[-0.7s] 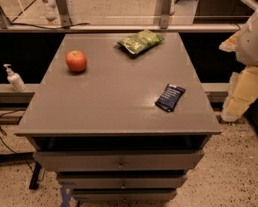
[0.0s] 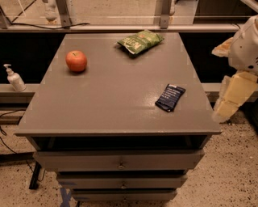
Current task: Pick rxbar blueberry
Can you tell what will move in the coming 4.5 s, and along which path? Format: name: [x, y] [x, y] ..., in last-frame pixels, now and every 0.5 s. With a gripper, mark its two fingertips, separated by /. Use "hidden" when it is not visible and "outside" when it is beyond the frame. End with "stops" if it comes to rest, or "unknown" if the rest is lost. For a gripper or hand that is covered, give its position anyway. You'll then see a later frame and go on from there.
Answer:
dark blue RXBAR snack bar: [170, 97] [170, 97] [170, 97] [170, 97] [170, 97] [170, 96] [170, 93] [170, 90] [172, 82] [173, 71]
robot gripper: [218, 119]/[213, 52] [195, 121]/[193, 61] [181, 122]/[180, 68] [173, 121]/[172, 74] [169, 118]/[169, 78] [165, 111]/[168, 79] [164, 105]/[166, 81] [164, 102]/[165, 82] [166, 94]/[167, 75] [166, 85]/[167, 64]

